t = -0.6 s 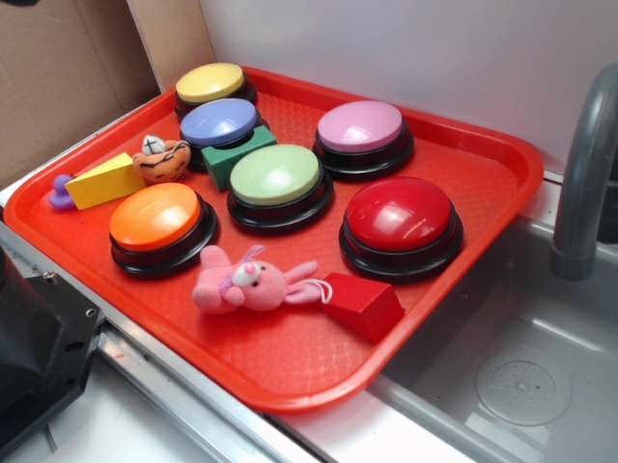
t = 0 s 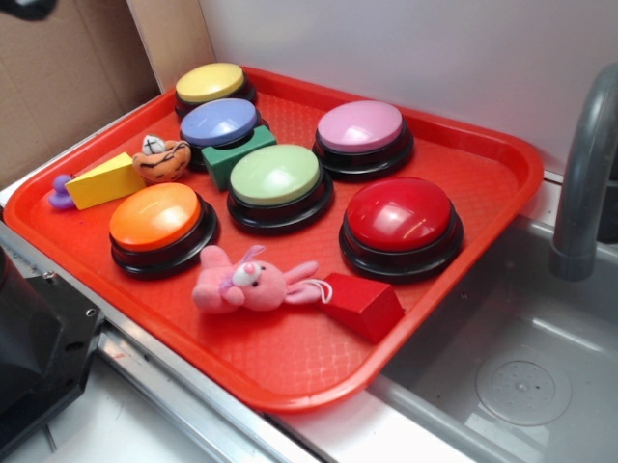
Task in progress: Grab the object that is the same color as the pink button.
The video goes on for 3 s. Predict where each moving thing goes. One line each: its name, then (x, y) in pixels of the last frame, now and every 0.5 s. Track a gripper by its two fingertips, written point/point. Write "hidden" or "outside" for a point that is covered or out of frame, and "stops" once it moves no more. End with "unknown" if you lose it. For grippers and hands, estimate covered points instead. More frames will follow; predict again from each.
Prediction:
pink plush bunny: (251, 284) (251, 284) (251, 284) (251, 284) (244, 276) (235, 266) (230, 260)
robot's right gripper: (6, 4)/(48, 22) (156, 53)/(164, 100) (240, 150)/(231, 209) (243, 240)/(232, 303) (253, 280)/(252, 340) (259, 293)/(261, 331) (235, 227)/(245, 257)

